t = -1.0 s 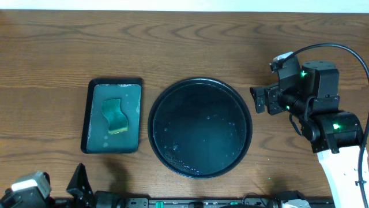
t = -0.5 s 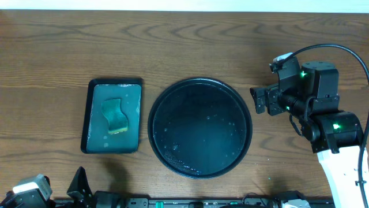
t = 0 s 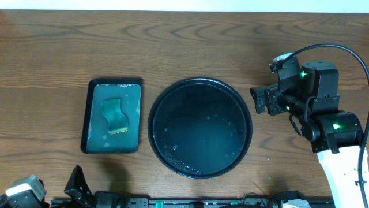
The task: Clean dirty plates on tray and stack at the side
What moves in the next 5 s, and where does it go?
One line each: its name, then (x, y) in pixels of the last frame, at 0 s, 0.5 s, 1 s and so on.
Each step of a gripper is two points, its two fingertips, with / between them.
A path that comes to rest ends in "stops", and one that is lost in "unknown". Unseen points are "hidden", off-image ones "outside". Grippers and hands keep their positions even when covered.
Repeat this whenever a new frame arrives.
robot's left gripper: (41, 180)/(78, 167) (35, 173)/(74, 160) (44, 116)/(86, 111) (79, 102)/(115, 103) (81, 109)/(113, 108) (86, 111)/(115, 109) (95, 120)/(122, 117) stops
robot's right gripper: (251, 90)/(283, 80) (251, 90)/(283, 80) (251, 90)/(283, 80) (251, 90)/(283, 80) (251, 90)/(283, 80) (251, 90)/(283, 80) (251, 90)/(283, 80) (251, 90)/(283, 80) (251, 90)/(283, 80) (252, 93)/(284, 83) (268, 104)/(307, 94)

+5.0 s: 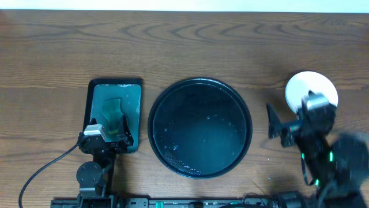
robot's right gripper: (268, 104)/(307, 94) (262, 119)/(298, 111) (258, 116)/(292, 109) (253, 122)/(283, 116) stops

